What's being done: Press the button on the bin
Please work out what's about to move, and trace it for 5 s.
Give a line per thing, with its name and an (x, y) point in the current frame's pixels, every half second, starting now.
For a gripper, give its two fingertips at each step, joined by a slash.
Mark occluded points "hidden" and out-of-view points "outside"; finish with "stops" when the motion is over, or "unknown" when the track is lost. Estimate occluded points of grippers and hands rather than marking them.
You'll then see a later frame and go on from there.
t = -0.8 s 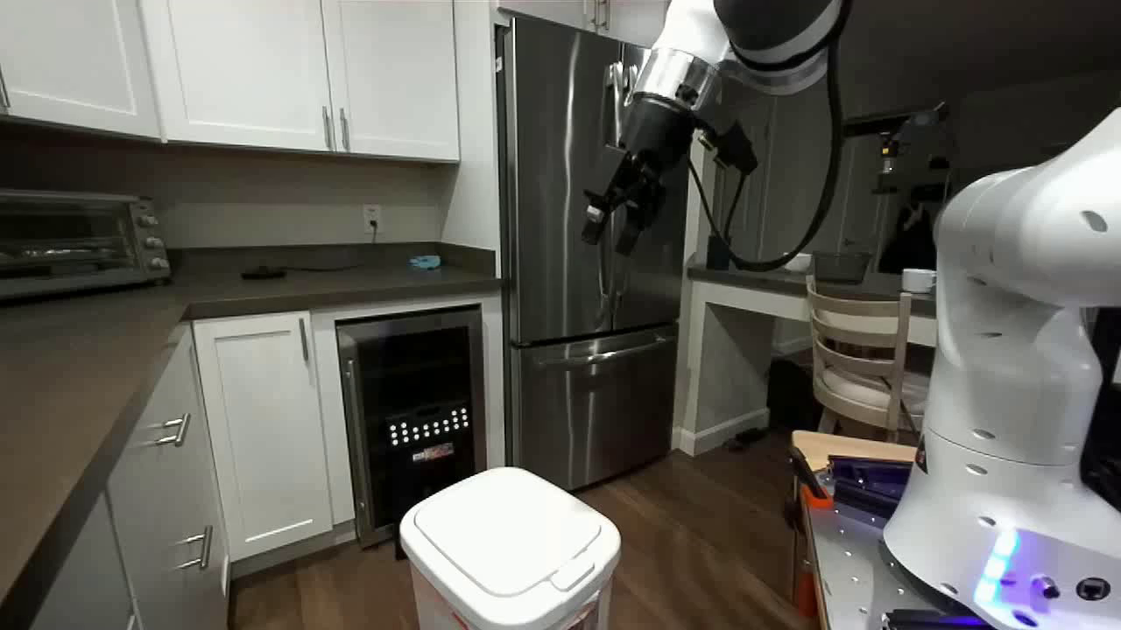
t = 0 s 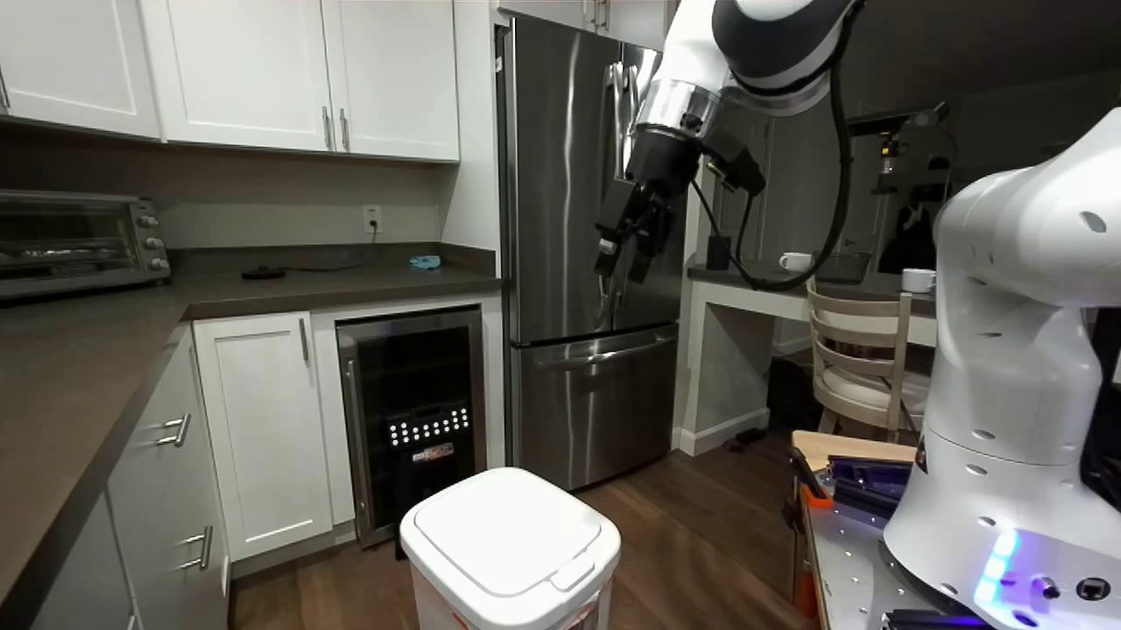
white bin lid: (508, 529) (508, 529) (508, 529) (508, 529) (508, 529) (508, 529) (508, 529) (507, 526) (496, 505) (469, 454) (461, 453)
black two-finger gripper: (601, 273)/(636, 280) (589, 355)/(624, 346) (571, 441)/(603, 416) (555, 518)/(583, 482) (553, 549)/(579, 520) (565, 545)/(576, 533) (578, 555)/(585, 548) (587, 567)/(591, 563) (580, 580)/(584, 577) (570, 564)/(575, 560) (564, 531)/(580, 518)

